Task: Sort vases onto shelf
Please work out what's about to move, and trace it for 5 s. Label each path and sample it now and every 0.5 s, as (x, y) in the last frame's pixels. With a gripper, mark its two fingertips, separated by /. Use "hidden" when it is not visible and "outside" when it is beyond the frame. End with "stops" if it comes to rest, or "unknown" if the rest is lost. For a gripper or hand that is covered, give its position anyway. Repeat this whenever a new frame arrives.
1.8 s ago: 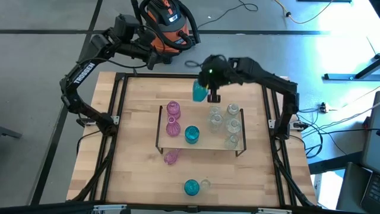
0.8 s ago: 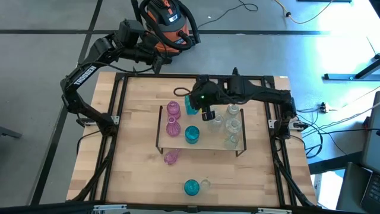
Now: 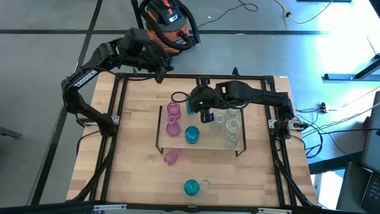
robot's left gripper: (173, 69)/(173, 69) (172, 70)/(172, 70) (172, 70)/(172, 70) (172, 70)/(172, 70) (171, 78)/(171, 78) (140, 146)/(140, 146) (142, 190)/(142, 190) (152, 173)/(152, 173) (162, 165)/(164, 168) (170, 187)/(172, 189) (183, 185)/(186, 190)
robot's right gripper: (195, 99)/(195, 99) (194, 108)/(194, 108) (194, 109)/(194, 109) (194, 112)/(194, 107) (197, 108)/(197, 102) (209, 105)/(210, 101) (222, 115)/(223, 112) (226, 118)/(228, 115) (227, 122)/(228, 119) (236, 117)/(237, 114) (236, 113)/(237, 110)

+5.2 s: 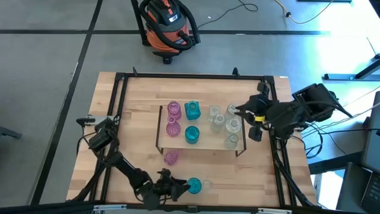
pink twisted vase: (172, 157) (172, 157) (172, 157) (172, 156) (173, 154) (174, 154) (174, 155) (173, 165) (167, 166) (166, 146) (167, 127)
robot's left gripper: (186, 181)/(190, 186) (187, 185)/(190, 190) (168, 166)/(176, 172) (166, 160)/(175, 165) (162, 155)/(172, 156) (167, 153)/(177, 155) (170, 159)/(179, 161) (170, 170)/(177, 171) (166, 171)/(170, 176) (166, 146)/(169, 156) (166, 125)/(170, 138)
robot's right gripper: (235, 113)/(236, 110) (234, 107)/(234, 104) (233, 104)/(233, 101) (233, 104)/(233, 101) (232, 104)/(233, 101) (232, 107)/(233, 104) (232, 107)/(233, 104) (233, 112)/(233, 109) (227, 115)/(227, 112) (198, 140)/(197, 133) (186, 129)/(184, 118)

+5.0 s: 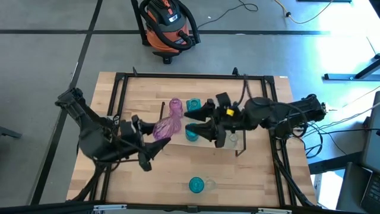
pink twisted vase: (167, 127) (173, 114) (177, 111) (178, 112) (179, 113) (180, 115) (180, 116) (188, 113) (195, 111) (195, 111) (196, 116)
robot's left gripper: (166, 125)/(170, 138) (174, 112)/(178, 125) (180, 110)/(182, 123) (184, 111)/(185, 123) (185, 113)/(186, 125) (186, 116)/(188, 128) (187, 115)/(188, 128) (173, 108)/(174, 122) (141, 131)/(151, 136) (147, 136)/(157, 140) (155, 136)/(163, 139)
robot's right gripper: (186, 129)/(184, 118) (181, 116)/(180, 105) (182, 111)/(180, 100) (182, 103)/(181, 99) (183, 109)/(180, 100) (180, 106)/(178, 99) (179, 107)/(178, 103) (183, 107)/(182, 102) (191, 104)/(191, 99) stops

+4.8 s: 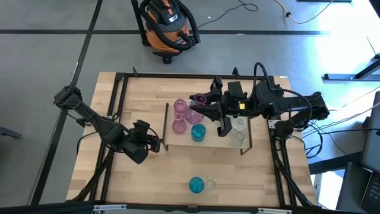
pink twisted vase: (195, 111) (196, 124) (189, 131) (184, 136) (185, 137) (183, 137) (180, 134) (178, 134) (178, 134) (177, 132) (175, 139)
robot's left gripper: (153, 136)/(162, 140) (153, 137)/(162, 140) (159, 136)/(162, 143) (167, 131)/(166, 145) (180, 127)/(178, 144) (181, 130)/(177, 148) (186, 128)/(184, 144) (186, 128)/(184, 142) (185, 131)/(184, 142) (184, 128)/(184, 139) (178, 132)/(179, 144)
robot's right gripper: (191, 104)/(191, 99) (189, 119)/(188, 114) (178, 135)/(178, 130) (176, 132)/(176, 127) (175, 132)/(175, 127) (174, 131)/(174, 127) (171, 130)/(172, 126) (169, 132)/(169, 128) (169, 132)/(169, 127) (169, 127)/(169, 119) (185, 111)/(188, 98)

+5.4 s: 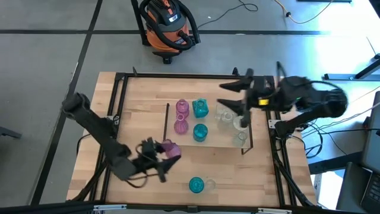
pink twisted vase: (172, 150) (187, 145) (184, 143) (177, 135) (181, 134) stops
robot's left gripper: (176, 144)/(181, 155) (188, 136)/(198, 143) (185, 137)/(195, 145) (177, 130)/(186, 137) (181, 129)/(190, 136) (182, 129)/(190, 136) (182, 128)/(191, 135) (182, 130)/(191, 137) stops
robot's right gripper: (217, 99)/(218, 87) (250, 95)/(251, 83) (261, 92)/(262, 80) (258, 95)/(258, 83) (256, 98)/(256, 86) (255, 99)/(254, 87) stops

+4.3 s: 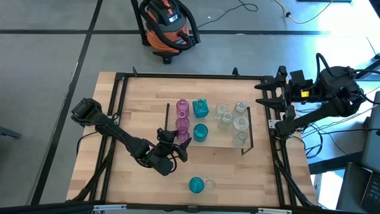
robot's left gripper: (183, 132)/(191, 140) (182, 131)/(191, 139) (181, 130)/(190, 138) (181, 130)/(190, 136) (183, 130)/(192, 137) (183, 130)/(190, 137) (182, 130)/(188, 136) (179, 128)/(185, 134) (180, 140)/(182, 147) (154, 187)/(154, 194) (152, 179)/(152, 188)
robot's right gripper: (255, 100)/(254, 88) (255, 100)/(254, 89) (255, 100)/(254, 89) (255, 101)/(254, 90) (255, 101)/(254, 90) (256, 102)/(254, 91) (256, 103)/(254, 91) (256, 103)/(254, 91) (257, 116)/(253, 105) (251, 146)/(248, 136) (225, 178)/(223, 166)

